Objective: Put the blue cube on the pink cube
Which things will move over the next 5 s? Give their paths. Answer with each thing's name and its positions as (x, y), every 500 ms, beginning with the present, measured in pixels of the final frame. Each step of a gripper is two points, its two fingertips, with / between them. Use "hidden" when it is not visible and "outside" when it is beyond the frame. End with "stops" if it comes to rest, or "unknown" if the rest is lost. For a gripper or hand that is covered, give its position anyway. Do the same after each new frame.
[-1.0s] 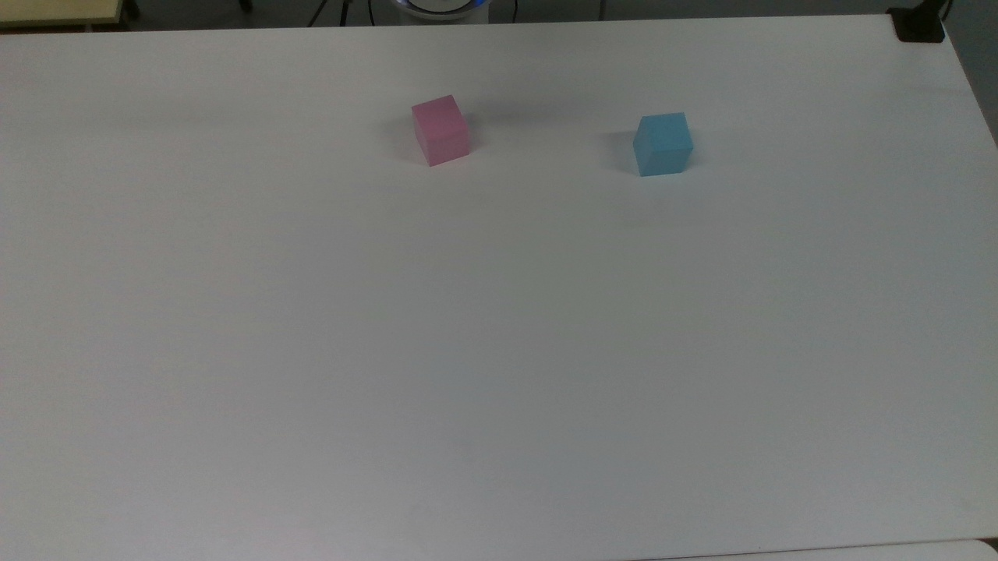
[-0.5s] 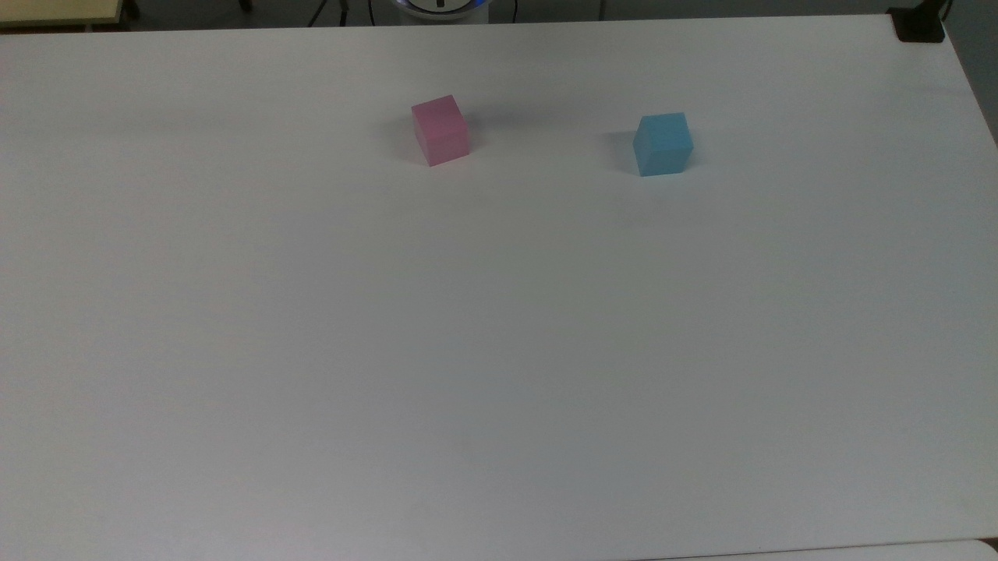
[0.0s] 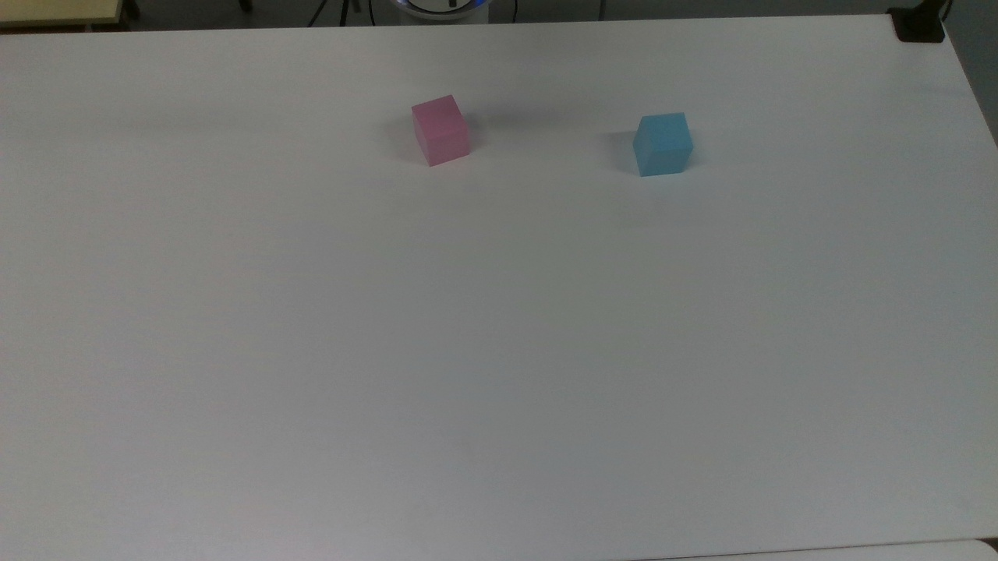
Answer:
blue cube: (663, 143) (663, 143) (663, 143) (663, 143) (662, 143) (624, 118) (486, 81) (437, 90) stops
gripper: (365, 1)/outside (527, 92)/(604, 78) (622, 108)/(688, 94) (633, 128)/(691, 122) (641, 153)/(689, 152) (597, 124)/(637, 122) (459, 85)/(504, 81) (412, 97)/(454, 92) (412, 103)/(453, 98) (404, 100)/(462, 92) (396, 86)/(463, 81)

